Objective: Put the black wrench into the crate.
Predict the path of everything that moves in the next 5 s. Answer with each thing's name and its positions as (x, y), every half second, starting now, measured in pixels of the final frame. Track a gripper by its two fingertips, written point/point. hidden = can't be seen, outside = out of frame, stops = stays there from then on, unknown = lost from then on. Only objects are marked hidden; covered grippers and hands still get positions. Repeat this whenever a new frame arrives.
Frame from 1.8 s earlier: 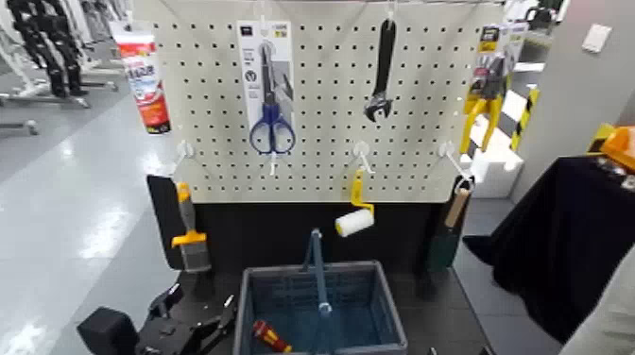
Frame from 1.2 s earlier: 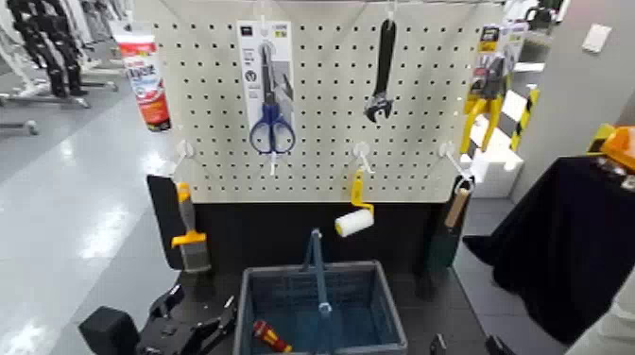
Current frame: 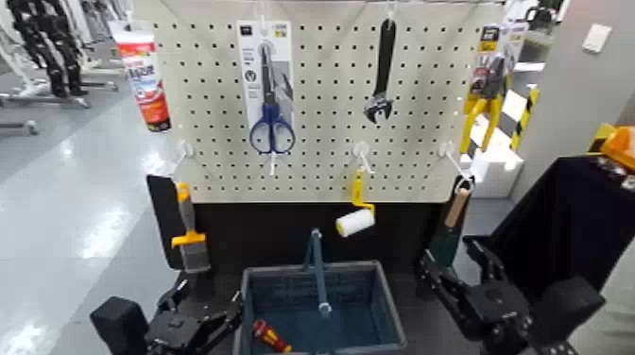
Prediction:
robot's left gripper: (189, 288)/(241, 298) (192, 286)/(243, 296) (195, 284)/(245, 294) (197, 280)/(247, 291) (199, 277)/(249, 289) (201, 274)/(251, 286) stops
robot's right gripper: (425, 260)/(471, 250) (418, 218)/(463, 206) (412, 182)/(455, 168) (401, 149)/(443, 134) (391, 119)/(433, 101) (379, 93)/(419, 75) (368, 88)/(406, 70) (364, 79)/(382, 70) (372, 70)/(374, 69) (372, 69)/(375, 68) (374, 59)/(376, 58)

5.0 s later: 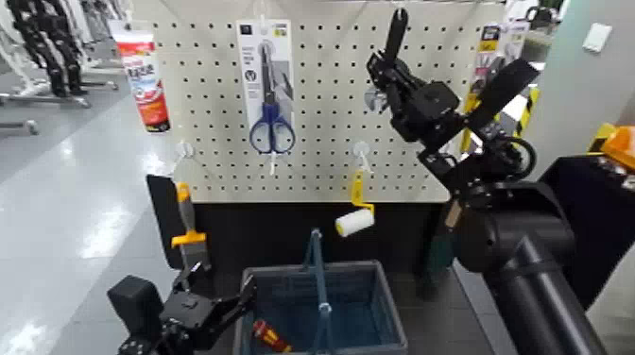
black adjustable wrench: (387, 62) (389, 47) (379, 47) (363, 72) (350, 118) (344, 158) (347, 195) (351, 230) (358, 253) (361, 274) (360, 286)
robot's right gripper: (374, 59)/(376, 58) (376, 43)/(378, 42) (367, 41)/(369, 40) (344, 68)/(346, 67) (336, 116)/(338, 115) (330, 156)/(332, 156) (333, 197)/(334, 197) (340, 228)/(341, 227) (346, 252)/(348, 251) (350, 272)/(351, 271) (347, 287)/(349, 286)

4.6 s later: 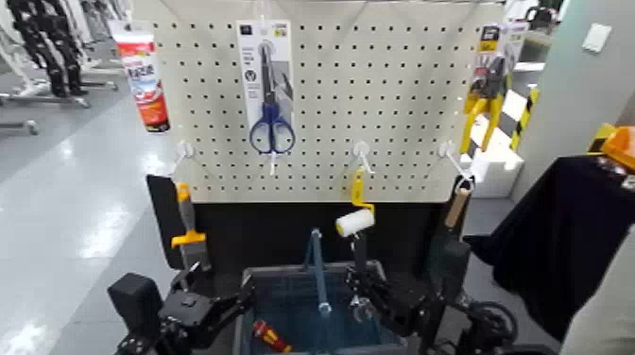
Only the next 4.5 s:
black adjustable wrench: (361, 279) (359, 287) (359, 294) (361, 305) (359, 322) (355, 328) stops
robot's left gripper: (201, 270)/(251, 281) (201, 270)/(251, 281) (202, 269)/(252, 280) (202, 269)/(252, 280) (202, 269)/(252, 281) (202, 269)/(251, 281) (201, 270)/(251, 281) (199, 270)/(249, 281) (195, 274)/(245, 285) (189, 285)/(240, 295)
robot's right gripper: (349, 276)/(351, 275) (347, 288)/(349, 287) (349, 294)/(350, 293) (349, 299)/(353, 296) (347, 306)/(369, 286) (347, 309)/(376, 283) (353, 292)/(388, 268) (385, 281)/(436, 268) (406, 310)/(467, 301) (415, 340)/(479, 334)

